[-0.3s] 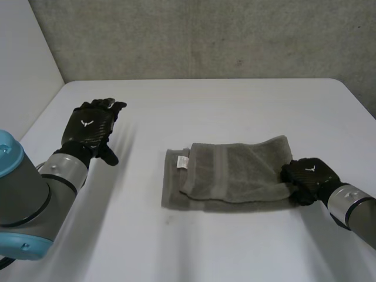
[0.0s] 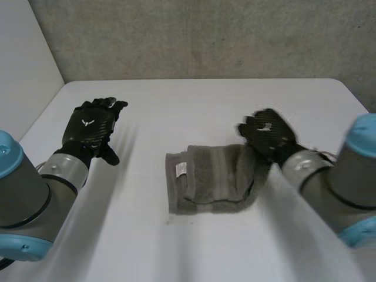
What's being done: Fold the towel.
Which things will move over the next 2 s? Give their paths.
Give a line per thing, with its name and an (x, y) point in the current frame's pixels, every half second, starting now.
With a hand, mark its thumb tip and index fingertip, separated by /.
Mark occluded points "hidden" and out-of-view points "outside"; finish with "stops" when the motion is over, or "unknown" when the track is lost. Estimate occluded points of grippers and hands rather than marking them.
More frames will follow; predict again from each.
gray towel: (216, 178) (212, 178) (209, 179) (207, 179) (204, 180)
left robot hand: (116, 163)/(126, 104) (139, 145)/(153, 83) (170, 152)/(182, 95) (186, 187)/(193, 140) (175, 199)/(179, 152)
right robot hand: (250, 150)/(239, 129) (233, 163)/(215, 120) (231, 173)/(212, 121) (236, 179)/(221, 133) (227, 182)/(210, 138)

